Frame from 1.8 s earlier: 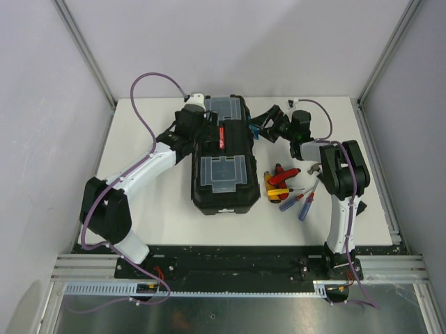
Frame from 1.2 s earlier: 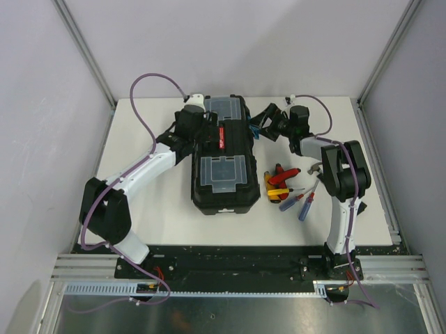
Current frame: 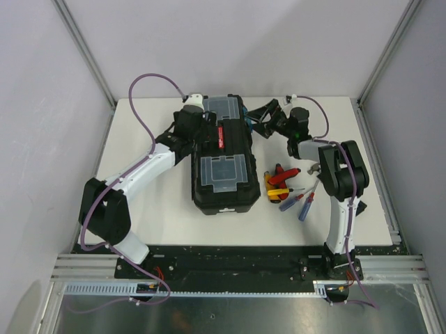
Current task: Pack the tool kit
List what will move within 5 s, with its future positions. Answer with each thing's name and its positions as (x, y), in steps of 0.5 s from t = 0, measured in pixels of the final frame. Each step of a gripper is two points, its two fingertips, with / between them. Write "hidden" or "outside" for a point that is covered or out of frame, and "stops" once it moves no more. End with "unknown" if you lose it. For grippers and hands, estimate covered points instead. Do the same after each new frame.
robot's right gripper: (245, 114)/(250, 125) (246, 117)/(254, 126) (256, 115)/(258, 127) (260, 117)/(262, 129) (259, 117)/(265, 124) (255, 126)/(267, 134) (253, 123)/(263, 131) (253, 116)/(262, 126) (253, 124)/(263, 135) (252, 121)/(257, 133) (254, 118)/(254, 129)

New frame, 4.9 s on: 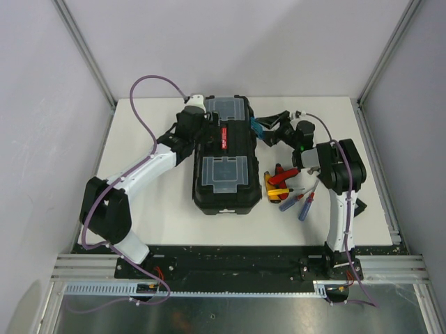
black toolbox: (226, 154) (225, 156) (222, 162) (213, 172) (211, 173) (200, 161) (194, 158) (191, 159) stops
robot's left gripper: (197, 136)/(220, 135) (196, 136)/(219, 135) (189, 138)/(213, 138) (173, 150)/(198, 150) (181, 156)/(195, 154) (179, 131)/(191, 132) (163, 127)/(185, 125) (170, 120)/(194, 118) (184, 143)/(206, 141) stops
robot's right gripper: (255, 119)/(255, 131) (251, 118)/(253, 130) (244, 120)/(246, 133) (229, 128)/(233, 141) (229, 131)/(234, 143) (235, 125)/(237, 139) (234, 125)/(235, 139) (230, 131)/(234, 146) (229, 133)/(235, 149) (224, 131)/(234, 146) (224, 132)/(233, 144)

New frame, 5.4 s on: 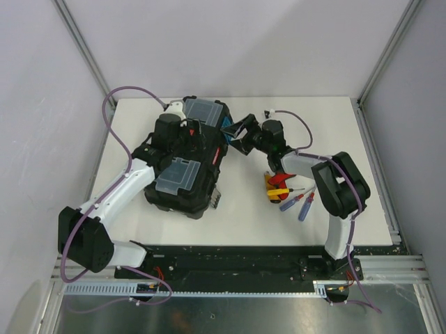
robot's right gripper: (222, 130)/(229, 141) (231, 130)/(234, 142) (248, 132)/(252, 146) (251, 138)/(260, 152) (233, 138)/(245, 149) (230, 139)/(241, 149) (229, 136)/(239, 146) (225, 132)/(234, 141) (223, 130)/(233, 141) (224, 130)/(231, 139) (224, 127)/(229, 137)

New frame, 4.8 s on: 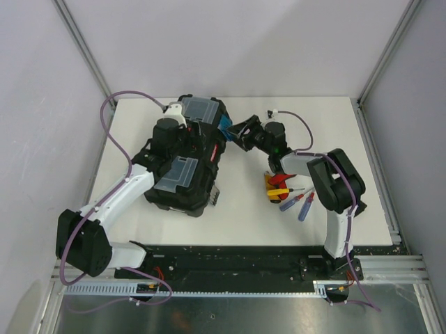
black toolbox: (187, 155) (187, 158) (202, 167) (202, 169) (199, 174) (195, 178) (189, 176) (184, 169) (177, 161) stops
robot's left gripper: (183, 139)/(205, 138) (183, 142)/(205, 142) (193, 152)/(215, 152) (189, 143)/(213, 140) (200, 140)/(223, 137) (207, 136)/(225, 134) (177, 156)/(197, 151) (179, 147)/(198, 144) (175, 132)/(196, 132) (186, 127)/(207, 125) (207, 133)/(225, 130)
robot's right gripper: (225, 128)/(230, 136) (222, 128)/(228, 138) (224, 126)/(229, 137) (222, 126)/(228, 138) (221, 131)/(227, 144) (219, 136)/(223, 148) (217, 138)/(222, 150) (217, 137)/(222, 149) (215, 134)/(219, 145) (215, 132)/(219, 144) (217, 132)/(222, 143)

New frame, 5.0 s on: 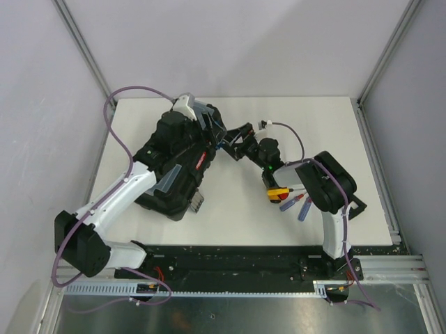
robot's left gripper: (207, 132)/(225, 130) (212, 139)/(229, 139) (212, 139)/(230, 139) (211, 145)/(230, 142) (213, 141)/(231, 136) (211, 139)/(231, 134) (219, 136)/(238, 134) (226, 135)/(244, 135) (209, 125)/(232, 125) (151, 126)/(172, 122) (169, 136)/(184, 134)
robot's right gripper: (218, 132)/(222, 143) (221, 128)/(224, 139) (225, 124)/(224, 139) (227, 123)/(224, 139) (229, 122)/(224, 138) (230, 120)/(225, 137) (231, 119)/(226, 136) (246, 115)/(244, 132) (256, 125)/(265, 142) (230, 142)/(245, 149) (230, 151)/(245, 156)

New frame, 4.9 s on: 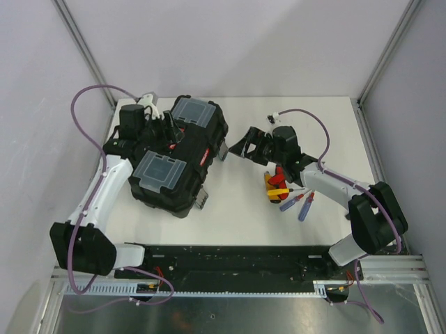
black toolbox: (178, 157) (179, 157) (186, 158) (193, 159) (193, 153) (199, 148) (205, 144) (210, 143) (215, 141) (222, 142) (224, 143)
robot's left gripper: (166, 136)/(182, 133) (176, 137)/(187, 134) (195, 141)/(205, 136) (172, 129)/(191, 121) (161, 157)/(180, 148) (171, 148)/(187, 140) (179, 143)/(193, 136) (185, 141)/(199, 135) (186, 141)/(201, 135) (197, 148)/(211, 143) (197, 148)/(210, 143)
robot's right gripper: (230, 150)/(245, 155) (229, 151)/(244, 157) (226, 150)/(240, 156) (221, 148)/(233, 154) (210, 134)/(222, 140) (211, 139)/(226, 143) (214, 137)/(229, 141) (219, 134)/(234, 139) (220, 132)/(236, 137) (246, 147)/(259, 146) (255, 146)/(262, 144)

